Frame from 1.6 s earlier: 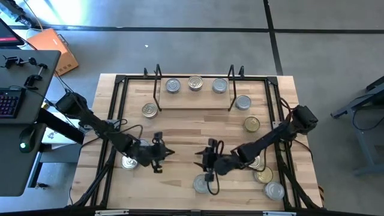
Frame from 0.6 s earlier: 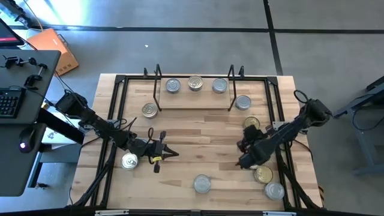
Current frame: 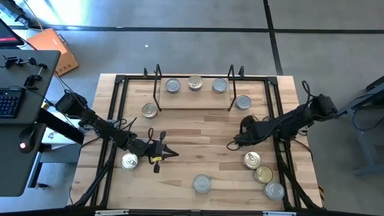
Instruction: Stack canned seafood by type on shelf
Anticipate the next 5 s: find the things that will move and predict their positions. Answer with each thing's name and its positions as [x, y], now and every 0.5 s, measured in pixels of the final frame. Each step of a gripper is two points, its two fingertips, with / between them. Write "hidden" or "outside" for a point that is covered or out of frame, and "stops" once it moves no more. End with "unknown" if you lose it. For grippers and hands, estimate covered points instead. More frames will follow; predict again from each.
gold can: [251, 124] hidden hidden hidden [180, 139] [180, 139] [180, 139] [179, 140] [179, 139] stops
robot's left gripper: [179, 155]/[179, 155] [179, 153]/[179, 153] [174, 148]/[174, 148] [173, 147]/[173, 147] [172, 142]/[172, 146] [172, 136]/[175, 149] [174, 133]/[177, 146] [173, 134]/[175, 147] [169, 133]/[171, 146] [175, 132]/[178, 145] [181, 133]/[183, 145]
robot's right gripper: [253, 128]/[253, 128] [227, 144]/[227, 144] [200, 145]/[200, 145] [179, 142]/[179, 142] [196, 145]/[197, 143] [188, 144]/[191, 134] [187, 151]/[188, 140] [186, 154]/[187, 144] stops

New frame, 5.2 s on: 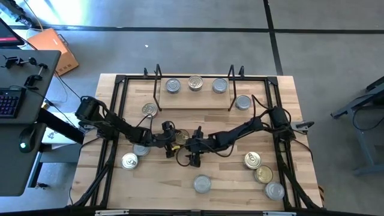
robot's left gripper: [180, 133]/[182, 145] [181, 134]/[183, 147] [175, 130]/[177, 144] [169, 129]/[172, 141] [168, 128]/[172, 140] [171, 129]/[174, 141] [177, 133]/[178, 146] [181, 133]/[183, 146] stops
robot's right gripper: [186, 156]/[187, 146] [186, 157]/[187, 146] [186, 157]/[187, 146] [186, 157]/[187, 146] [186, 157]/[187, 146] [186, 157]/[187, 146] [186, 157]/[188, 146] [186, 157]/[188, 146] [191, 159]/[192, 149] [192, 144]/[194, 134] [191, 146]/[193, 136]

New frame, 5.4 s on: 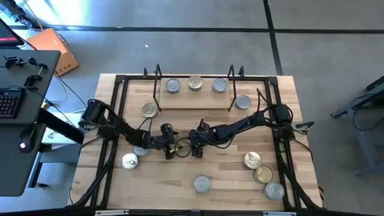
gold can: [184, 139] [182, 140] [178, 132] [180, 132] [177, 131] [178, 133] [178, 135] [178, 136] [177, 136] [177, 134] [177, 117]
robot's left gripper: [180, 135]/[182, 147] [177, 136]/[180, 148] [172, 128]/[176, 140] [171, 129]/[174, 142] [172, 126]/[174, 138] [173, 131]/[175, 142] [172, 133]/[173, 143] [170, 133]/[171, 144] [171, 134]/[172, 144] [169, 134]/[170, 143] [167, 137]/[168, 146]
robot's right gripper: [191, 147]/[194, 137] [192, 149]/[195, 139] [191, 149]/[193, 139] [189, 143]/[191, 132] [182, 139]/[183, 129] [181, 142]/[182, 129] [182, 143]/[183, 132] [183, 144]/[186, 134] [178, 146]/[179, 132] [179, 142]/[181, 130] [174, 118]/[180, 108]

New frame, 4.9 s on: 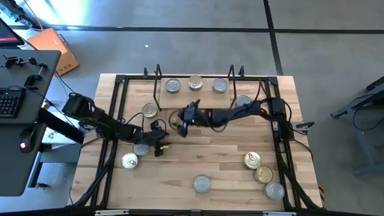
gold can: [176, 121] [177, 103] [173, 101] [172, 98] stops
robot's left gripper: [167, 136]/[169, 144] [166, 135]/[167, 144] [166, 131]/[168, 140] [166, 131]/[168, 140] [166, 125]/[169, 134] [167, 122]/[170, 129] [167, 123]/[170, 130] [163, 130]/[165, 138] [154, 129]/[157, 137] stops
robot's right gripper: [174, 123]/[179, 112] [175, 110]/[181, 101] [172, 109]/[178, 100] [173, 108]/[180, 98] [174, 109]/[180, 98] [173, 107]/[178, 95] [177, 103]/[184, 92] [174, 100]/[180, 90] [174, 85]/[175, 83] [175, 88]/[175, 88] [173, 82]/[173, 82]

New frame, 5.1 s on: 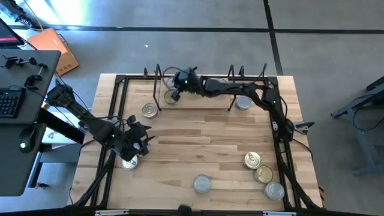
silver pull-tab can: [130, 161] [130, 161] [130, 161] [130, 161] [141, 169] [165, 164] [175, 162] [176, 162] [180, 160] [180, 154] [180, 153]
robot's left gripper: [152, 127]/[155, 136] [145, 134]/[148, 142] [139, 136]/[143, 143] [126, 156]/[129, 163] [140, 167]/[141, 175] [174, 158]/[173, 166] [175, 150]/[173, 159] [164, 159]/[164, 167] [174, 149]/[175, 156] [174, 144]/[175, 152] [166, 146]/[168, 154]
robot's right gripper: [172, 83]/[172, 83] [174, 128]/[174, 128] [179, 160]/[179, 160] [180, 158]/[180, 158] [190, 161]/[190, 161] [198, 160]/[198, 160] [194, 160]/[195, 155] [185, 168]/[185, 153] [183, 167]/[184, 152] [183, 162]/[185, 149] [187, 158]/[189, 149]

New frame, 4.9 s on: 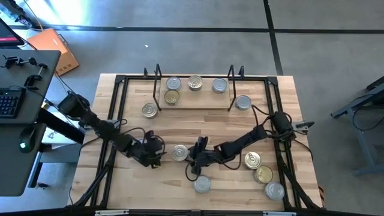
silver pull-tab can: [180, 153] [181, 151] [182, 151] [184, 148] [189, 133] [192, 117] [194, 101] stops
robot's left gripper: [165, 144]/[167, 152] [172, 147]/[173, 155] [177, 146]/[178, 154] [175, 147]/[176, 155] [172, 147]/[173, 155] [173, 147]/[174, 154] [175, 146]/[176, 154] stops
robot's right gripper: [185, 159]/[188, 150] [187, 160]/[189, 147] [183, 158]/[185, 143] [183, 159]/[186, 145] [187, 133]/[194, 122] [191, 106]/[198, 96] [192, 105]/[200, 95] [194, 106]/[202, 95] [195, 106]/[202, 95] [197, 106]/[204, 96] [201, 106]/[207, 98]

